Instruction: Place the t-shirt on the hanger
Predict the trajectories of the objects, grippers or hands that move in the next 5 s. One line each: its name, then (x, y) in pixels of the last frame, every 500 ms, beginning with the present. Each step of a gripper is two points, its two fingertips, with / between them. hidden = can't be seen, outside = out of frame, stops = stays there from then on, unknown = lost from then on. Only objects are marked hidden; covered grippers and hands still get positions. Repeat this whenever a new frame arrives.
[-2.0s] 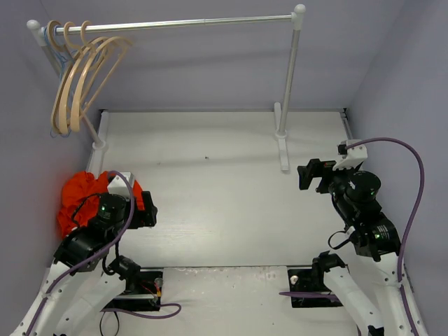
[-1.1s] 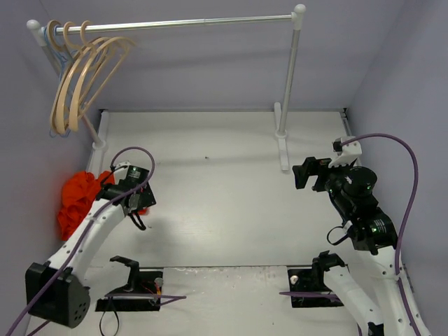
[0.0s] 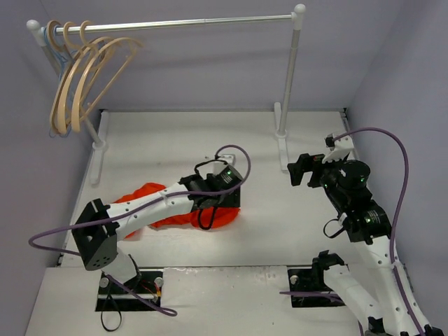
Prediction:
orange t-shirt: (175, 209) (189, 214) (189, 214) (189, 214) (191, 210) (211, 192) (269, 166) (219, 180) (191, 194) (199, 211) (199, 212)
robot's left gripper: (221, 199)/(235, 199) (191, 205)/(209, 206) (187, 213)/(202, 211) (195, 211)/(205, 209) (193, 216)/(195, 216) (198, 158)/(200, 158) (186, 170)/(199, 169) (160, 184)/(179, 181) (156, 191)/(175, 188) (176, 220)/(194, 217) (183, 222)/(198, 219)
robot's right gripper: (288, 165)/(317, 160) (275, 169)/(299, 165) (250, 208)/(269, 208) (247, 215)/(260, 217) (249, 219)/(250, 219) (253, 147)/(255, 146) (247, 143)/(249, 142) (190, 132)/(193, 130) (239, 192)/(241, 190) (241, 212)/(243, 211) (242, 206)/(245, 205)

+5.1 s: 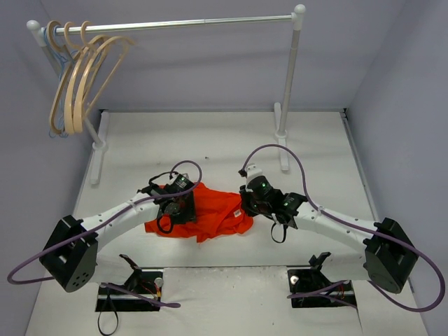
orange t-shirt: (199, 212) (204, 200) (214, 169) (216, 177) (217, 196) stops
robot's left gripper: (186, 222)/(194, 220) (192, 181)/(194, 181) (163, 95)/(166, 95) (174, 193)/(176, 193) (151, 194)/(169, 193) (126, 132)/(149, 130) (88, 93)/(114, 89) (82, 91)/(106, 88) (77, 87)/(100, 83) (77, 93)/(100, 89) (82, 97)/(104, 94)
robot's right gripper: (242, 206)/(244, 205) (248, 179)/(250, 177) (271, 76)/(275, 74) (256, 187)/(258, 185) (243, 203)/(261, 192) (235, 194)/(253, 180) (234, 201)/(250, 184) (234, 203)/(249, 185) (236, 207)/(251, 190) stops

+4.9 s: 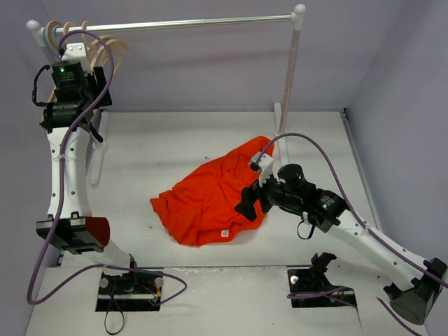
beige plastic hanger: (99, 74) (99, 74) (108, 69) (106, 66) (135, 124) (168, 172) (177, 190) (183, 200) (190, 209) (191, 214) (194, 208)
robot's left gripper: (81, 98)/(103, 94) (94, 92)/(101, 90) (102, 87)/(108, 86) (98, 80)/(104, 80) (119, 135)/(125, 135) (149, 183)/(154, 184) (157, 200)/(162, 202) (159, 207)/(163, 210) (166, 215)/(170, 219) (171, 220)/(175, 224) (171, 217)/(175, 220)
robot's right gripper: (235, 208)/(250, 190) (234, 208)/(249, 191) (233, 207)/(249, 190) (232, 204)/(248, 188) (237, 196)/(255, 184) (248, 214)/(261, 210) (236, 223)/(247, 221) (242, 220)/(244, 220) (252, 208)/(254, 208) (254, 206)/(256, 205) (255, 204)/(257, 203)

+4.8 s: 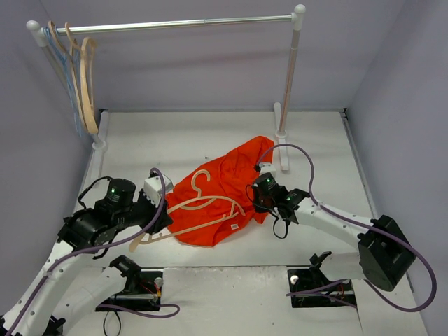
orange t-shirt: (221, 194) (223, 193) (235, 188) (253, 180) (254, 179) (255, 171) (258, 168) (263, 170) (265, 171) (266, 173) (268, 175)
beige plastic hanger: (190, 212) (200, 203) (208, 186) (211, 166) (210, 164) (222, 156) (234, 152) (238, 155) (240, 159) (241, 165) (243, 170)
robot's left gripper: (169, 217)/(173, 220) (179, 217)/(182, 220) (190, 199)/(193, 202) (190, 180)/(194, 183) (186, 179)/(189, 183) (199, 171)/(202, 175) (213, 163)/(218, 167) (219, 170)/(223, 174) (218, 177)/(221, 181) (215, 182)/(218, 186) (214, 186)/(218, 190)
robot's right gripper: (255, 204)/(257, 204) (253, 198)/(255, 198) (248, 165)/(250, 165) (248, 135)/(251, 134) (261, 135)/(264, 135) (244, 128)/(247, 128) (240, 115)/(245, 114) (246, 129)/(257, 126) (259, 130)/(283, 116) (262, 155)/(276, 129) (254, 167)/(258, 143)

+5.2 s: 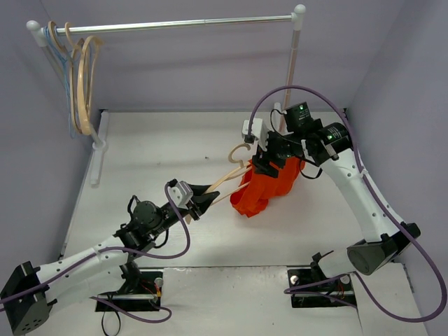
orange t-shirt: (269, 176) (272, 179) (272, 179) (269, 177) (268, 177) (268, 179) (265, 178) (251, 174) (242, 170) (237, 168) (236, 165)
beige plastic hanger: (245, 171) (248, 181) (247, 163) (245, 148) (244, 149) (245, 151) (246, 152) (245, 151) (244, 150) (241, 147) (240, 144)
robot's left gripper: (216, 186)/(219, 191) (216, 185)/(220, 189) (192, 147)/(213, 158) (201, 157)/(219, 155) (217, 188)/(233, 181) (225, 194)/(235, 189) (225, 189)/(227, 188) (192, 160)/(193, 159) (179, 138)/(180, 137) (171, 138)/(173, 137) (171, 128)/(173, 127)
robot's right gripper: (255, 171)/(257, 153) (259, 178)/(259, 172) (260, 165)/(261, 160) (256, 151)/(258, 146) (257, 154)/(259, 149) (258, 156)/(260, 151) (261, 157)/(263, 152) (263, 158)/(266, 153) (262, 157)/(264, 152) (259, 154)/(261, 149) (259, 152)/(261, 147)

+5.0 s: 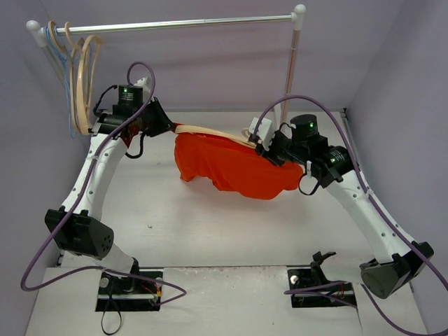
orange t-shirt: (236, 165) (233, 163) (230, 152) (228, 144) (224, 167) (225, 170) (232, 170) (228, 178) stops
beige plastic hanger: (239, 144) (237, 142) (236, 132) (233, 117) (227, 156) (229, 154) (238, 150) (235, 161) (235, 160) (232, 159) (232, 159)
robot's left gripper: (171, 127)/(173, 127) (165, 130)/(167, 130) (170, 111)/(171, 111) (176, 90)/(178, 91) (188, 123)/(190, 123) (202, 135)/(208, 136) (197, 127)/(207, 132) (195, 130)/(200, 138) (198, 156)/(201, 165) (189, 146)/(195, 158) (195, 152)/(199, 166)
robot's right gripper: (259, 152)/(261, 146) (257, 151)/(259, 146) (257, 143)/(259, 138) (245, 108)/(247, 101) (233, 166)/(235, 161) (237, 157)/(239, 152) (248, 156)/(250, 150) (245, 166)/(246, 161) (246, 165)/(247, 160) (242, 164)/(243, 159) (242, 162)/(243, 157)

